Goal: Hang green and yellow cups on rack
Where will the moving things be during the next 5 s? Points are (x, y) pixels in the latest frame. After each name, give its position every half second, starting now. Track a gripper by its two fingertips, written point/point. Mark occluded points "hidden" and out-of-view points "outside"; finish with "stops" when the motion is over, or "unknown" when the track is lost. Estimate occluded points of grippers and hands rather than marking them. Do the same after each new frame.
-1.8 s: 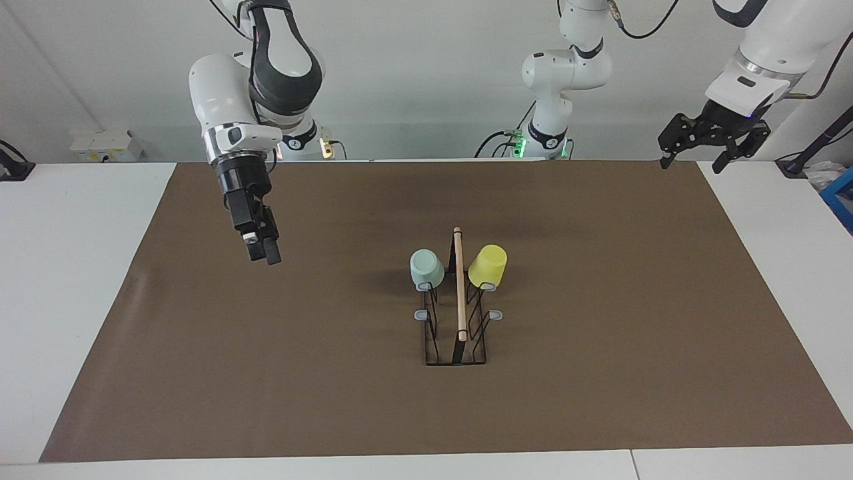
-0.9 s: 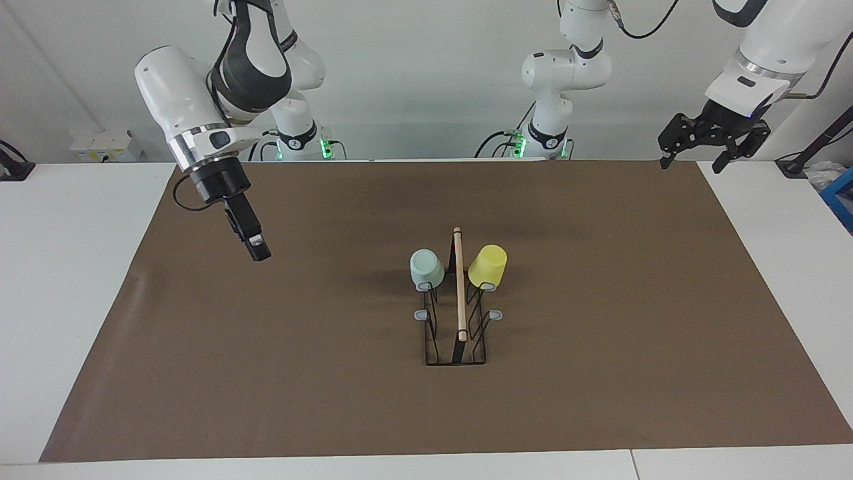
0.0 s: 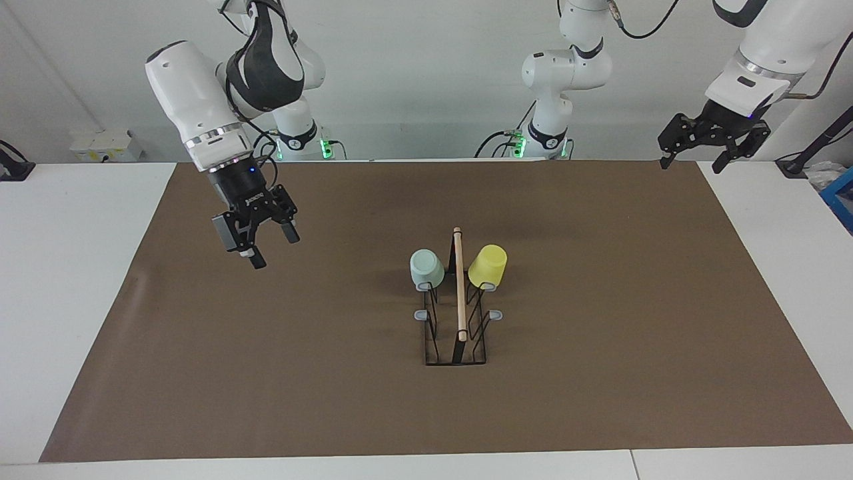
robot's right gripper: (263, 266)/(295, 242) (254, 249)/(299, 224) (228, 236)/(273, 219) (200, 222)/(246, 210) (183, 191)/(231, 183) (167, 150)/(215, 145) (157, 136)/(202, 134) (160, 137)/(207, 135) (158, 137)/(205, 135) (148, 141)/(195, 140) (145, 140)/(191, 140)

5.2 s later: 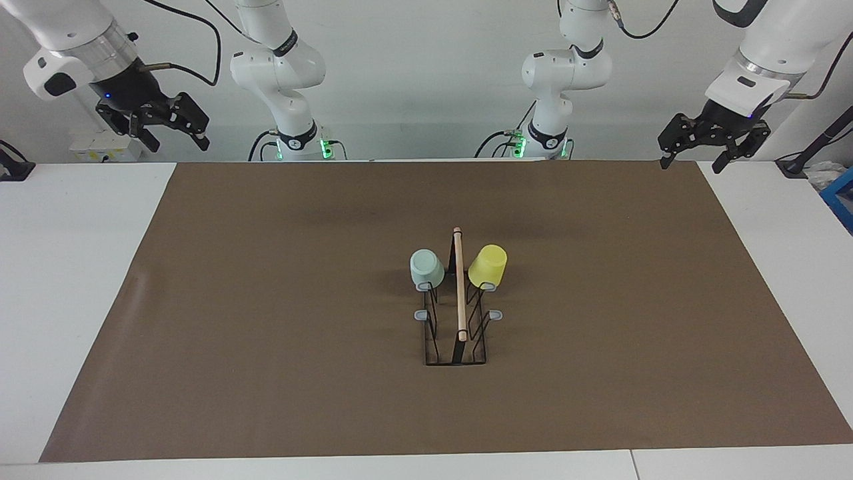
robot's right gripper: (157, 147)/(204, 146) (163, 148)/(210, 147) (162, 146)/(209, 144) (166, 147)/(213, 147) (174, 157)/(220, 157) (173, 159)/(219, 159) (176, 162)/(223, 162) (186, 163)/(236, 161) stops

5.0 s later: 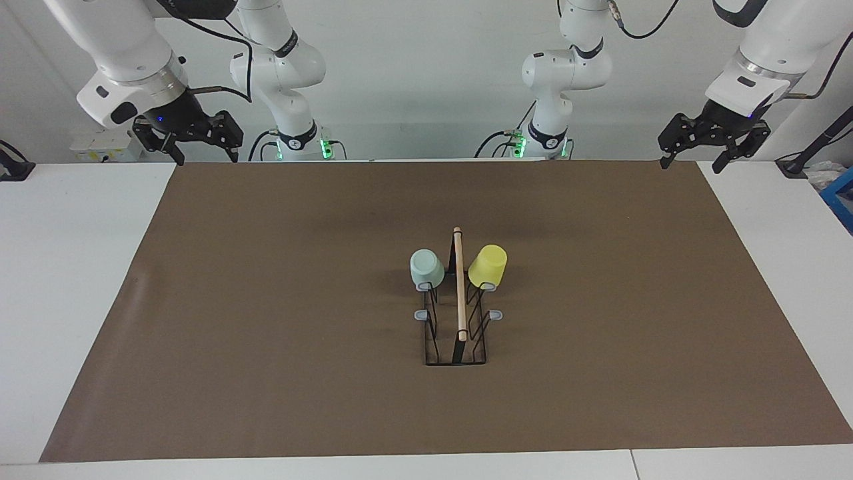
robot's right gripper: (183, 161)/(233, 158) (180, 160)/(230, 158) (206, 160)/(256, 155) (215, 160)/(265, 154) (223, 159)/(273, 152) (222, 157)/(273, 150) (205, 157)/(256, 152) (201, 156)/(252, 151) (199, 156)/(250, 152) (194, 158)/(245, 156) (182, 183)/(232, 184)

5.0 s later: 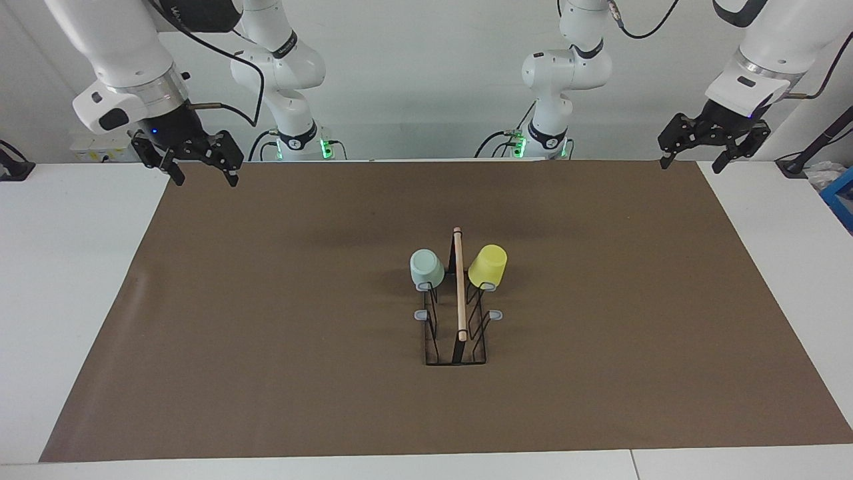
robot's right gripper: (183, 181)/(233, 182) (183, 209)/(232, 210) (181, 207)/(231, 208) (181, 209)/(231, 210) (181, 201)/(231, 201) (182, 183)/(231, 183) (170, 160)/(221, 161) (167, 157)/(218, 158) (168, 152)/(219, 152) (173, 152)/(223, 153) (179, 153)/(230, 152)

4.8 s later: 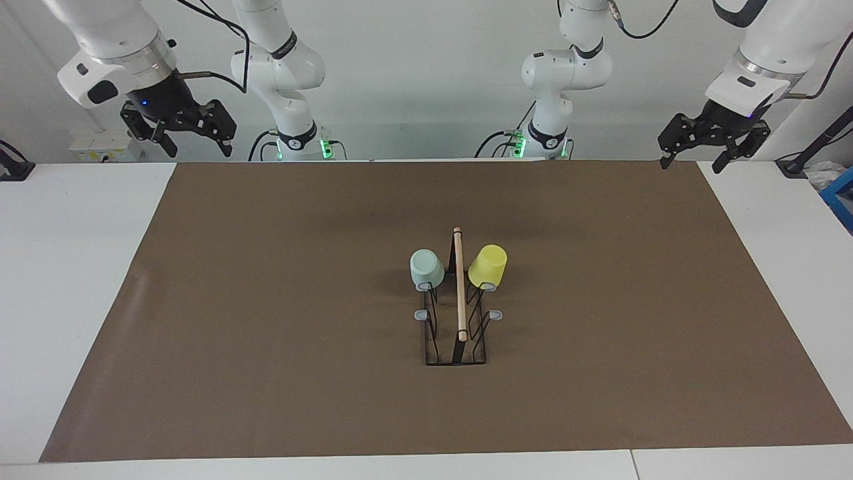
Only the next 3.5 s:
robot's right gripper: (175, 152)/(226, 152) (177, 152)/(228, 152) (177, 153)/(228, 152) (175, 158)/(227, 158) (183, 196)/(233, 196) (186, 204)/(234, 204) (187, 198)/(234, 199) (182, 198)/(230, 199)

